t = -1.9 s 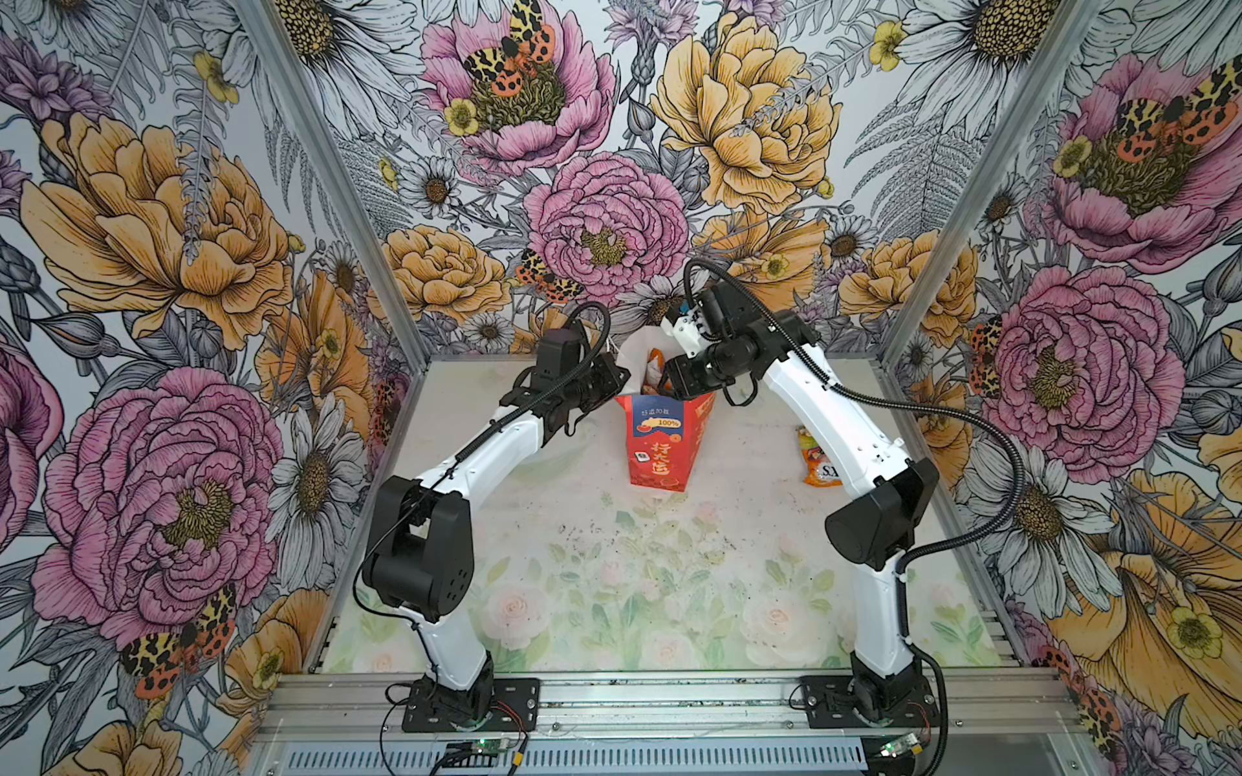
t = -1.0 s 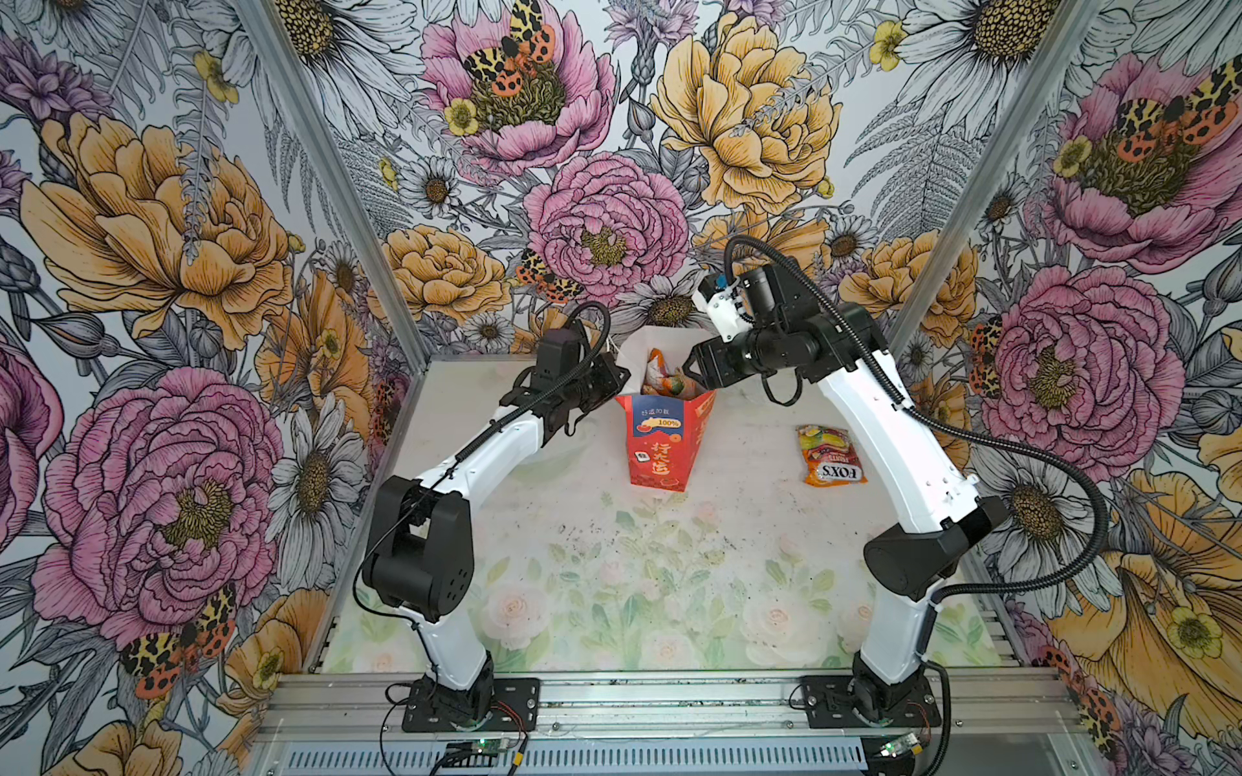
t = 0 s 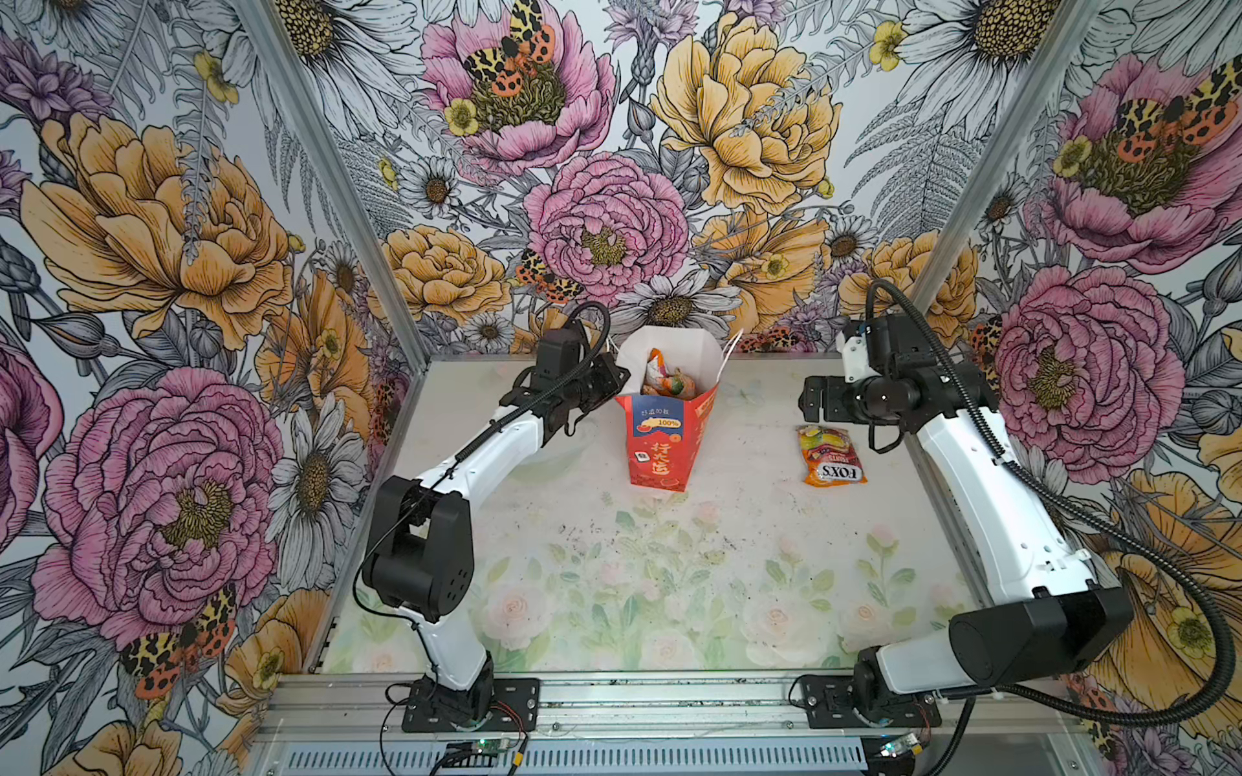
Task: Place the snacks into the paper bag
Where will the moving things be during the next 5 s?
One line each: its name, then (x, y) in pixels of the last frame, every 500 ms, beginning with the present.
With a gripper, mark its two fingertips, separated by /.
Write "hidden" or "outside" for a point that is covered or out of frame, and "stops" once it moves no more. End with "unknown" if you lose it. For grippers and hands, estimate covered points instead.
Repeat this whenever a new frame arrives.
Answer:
orange Fox's candy packet: (831, 454) (831, 454) (831, 454) (831, 454) (831, 454) (831, 454) (831, 456) (830, 458) (826, 458) (821, 456) (807, 400)
robot's right gripper: (801, 402)/(857, 404) (823, 413)/(880, 420) (815, 441)/(866, 444) (816, 441)/(865, 445) (813, 448)/(860, 454) (806, 454)/(851, 461) (805, 457)/(850, 462) (808, 460)/(842, 461) (819, 460)/(829, 461) (813, 456)/(816, 457) (803, 392)/(806, 393)

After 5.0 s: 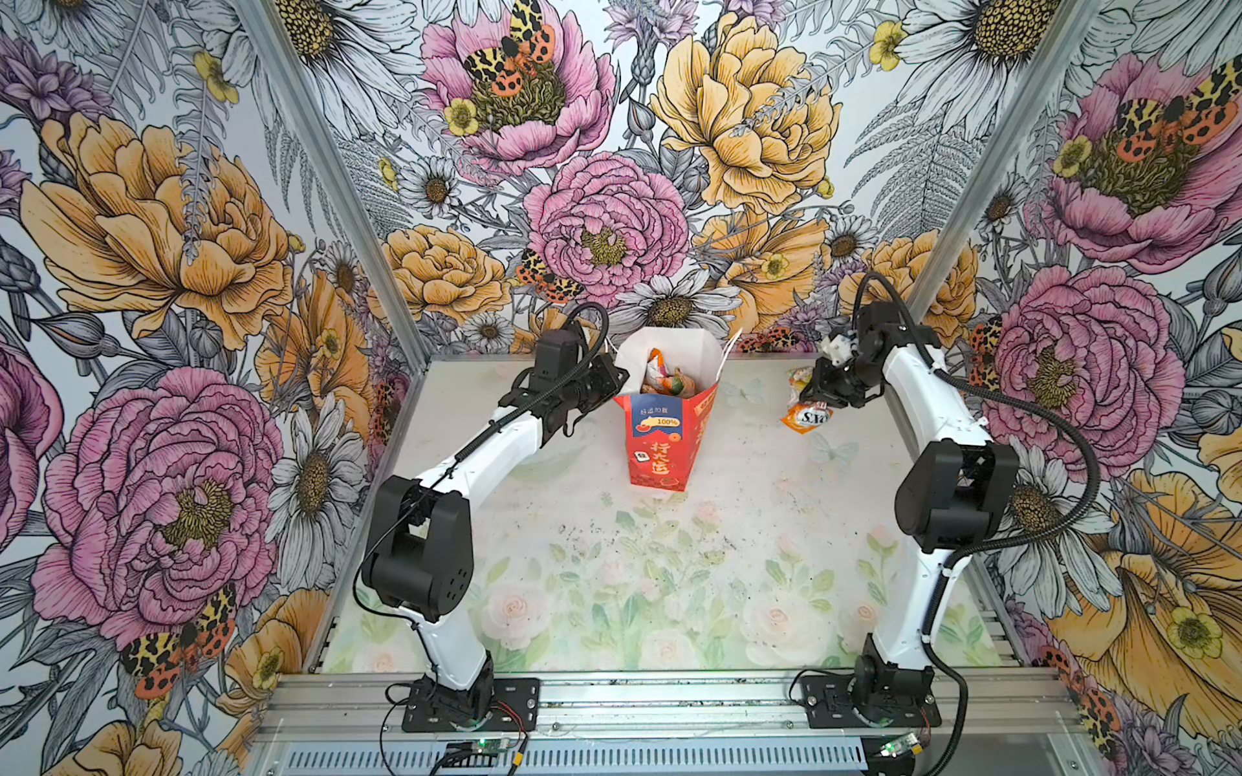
orange Fox's candy packet: (807, 400) (778, 277) (692, 281) (668, 337) (670, 363) stops
robot's right gripper: (804, 399)/(806, 400) (778, 267)/(780, 268) (693, 271)/(696, 272) (664, 323)/(666, 323) (666, 354)/(668, 355) (669, 349)/(671, 350) (671, 346)/(673, 346) (672, 348)/(674, 348) (667, 355)/(677, 356) (668, 352)/(683, 353) (671, 346)/(682, 347)

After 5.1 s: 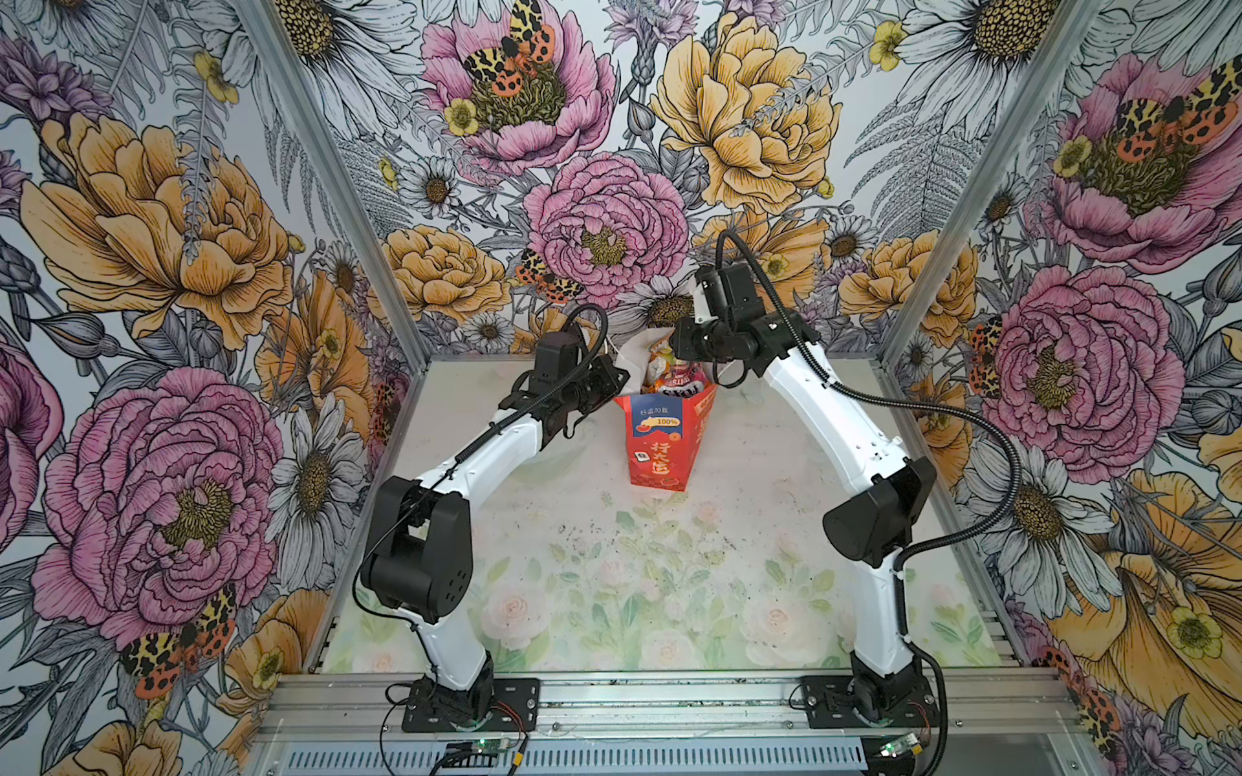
robot's left gripper: (628, 375)/(628, 375) (626, 376)/(629, 373) (624, 375)/(630, 371) (624, 374)/(631, 369) (626, 374)/(635, 366) (625, 372)/(637, 362) (613, 376)/(634, 359) (597, 376)/(623, 358) (556, 352)/(589, 347) (475, 373)/(517, 358) (449, 399)/(499, 387)
robot's right gripper: (672, 341)/(683, 342) (672, 336)/(686, 338) (666, 337)/(681, 338) (666, 339)/(681, 341) (659, 350)/(673, 352) (656, 351)/(671, 353) (658, 321)/(674, 323) (663, 321)/(679, 323) (726, 348)/(750, 343) (804, 406)/(832, 405) (823, 413)/(853, 416)

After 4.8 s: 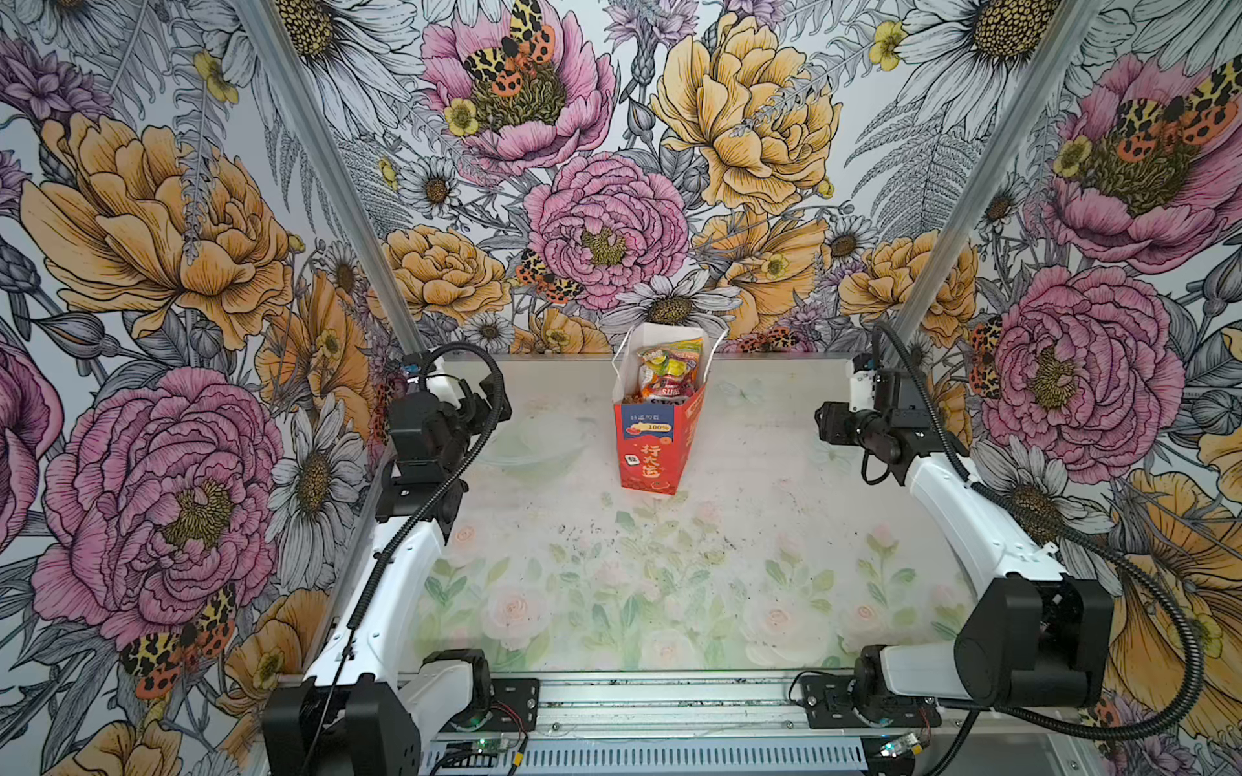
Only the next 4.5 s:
robot's left gripper: (449, 388)/(499, 374) (452, 421)/(501, 410) (430, 447)/(480, 432) (432, 455)/(480, 439) (439, 465)/(485, 449) (469, 451)/(517, 446) stops
robot's right gripper: (818, 414)/(846, 416) (831, 415)/(860, 420) (826, 442)/(855, 446) (808, 455)/(838, 456) (805, 448)/(847, 450) stops

